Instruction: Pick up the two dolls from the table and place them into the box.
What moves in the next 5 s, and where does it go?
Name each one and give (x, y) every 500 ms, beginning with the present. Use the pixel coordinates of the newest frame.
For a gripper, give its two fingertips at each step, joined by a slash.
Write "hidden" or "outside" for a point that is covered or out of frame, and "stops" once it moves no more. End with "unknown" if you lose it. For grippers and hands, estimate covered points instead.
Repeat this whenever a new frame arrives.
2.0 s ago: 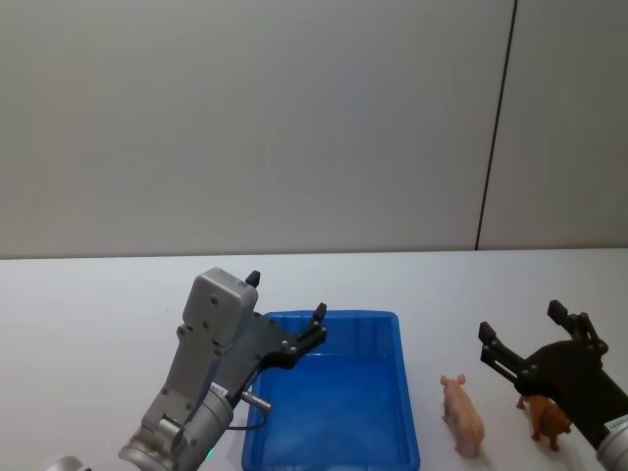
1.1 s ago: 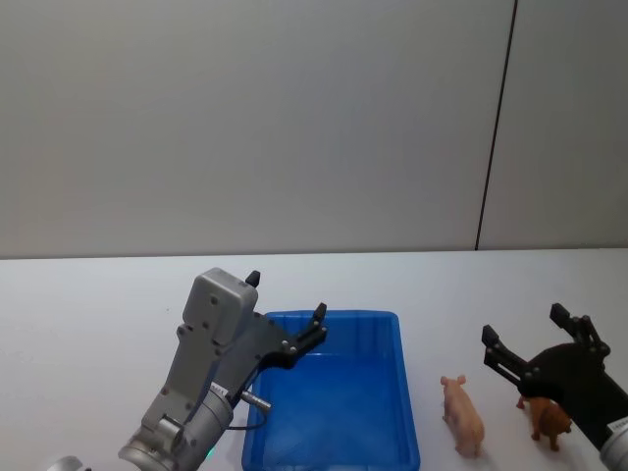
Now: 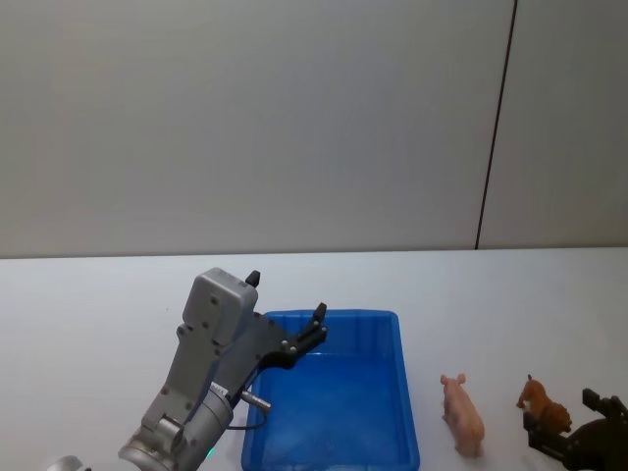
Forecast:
brown toy animal: (545, 410) (543, 407) (541, 403) (524, 350) (462, 312) (380, 342) (341, 445) stops
right gripper: (527, 416)/(586, 392) (528, 415)/(572, 396) (529, 413)/(558, 399) (512, 362)/(542, 347) (454, 328)/(481, 308) (373, 343)/(400, 319) (339, 358)/(380, 322) (382, 356)/(426, 318) (430, 375)/(477, 341) (454, 405)/(501, 377) (459, 417)/(495, 397)

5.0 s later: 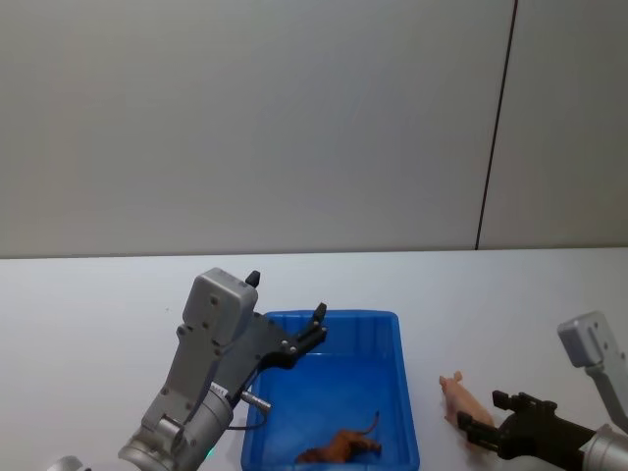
pink toy pig: (466, 411) (467, 406) (461, 369) (430, 323) (360, 337) (305, 395) (309, 397) stops
left gripper: (256, 273)/(323, 305) (256, 273)/(323, 305) (256, 273)/(323, 305) (256, 273)/(323, 305) (256, 273)/(323, 305) (256, 273)/(323, 305) (256, 273)/(323, 305) (241, 279)/(308, 310) (189, 316)/(257, 341) (154, 357)/(223, 378) (147, 393)/(212, 412)
right gripper: (459, 417)/(495, 397) (462, 417)/(487, 402) (457, 386)/(480, 370) (426, 342)/(450, 323) (370, 343)/(394, 320) (362, 365)/(398, 330) (402, 373)/(443, 333) (434, 376)/(475, 336) (441, 377)/(483, 336) (446, 378)/(487, 337) (447, 378)/(488, 337)

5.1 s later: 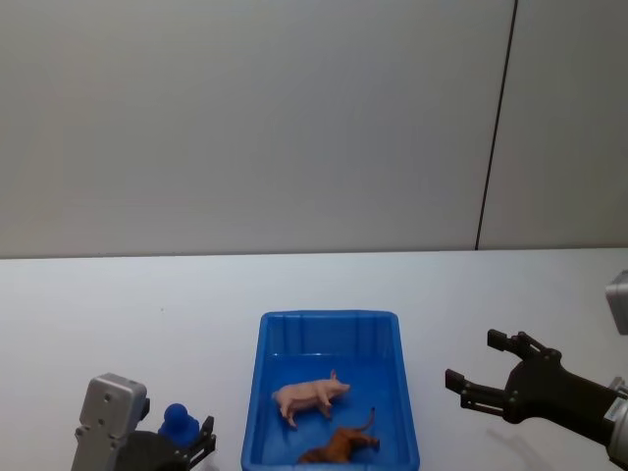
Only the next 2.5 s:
blue toy figure: (179, 431) (179, 431) (178, 425) (186, 392) (247, 352) (326, 392)
left gripper: (146, 399)/(210, 418) (150, 411)/(210, 430) (162, 411)/(202, 424) (172, 382)/(208, 393) (230, 330)/(266, 346) (294, 301)/(342, 334)

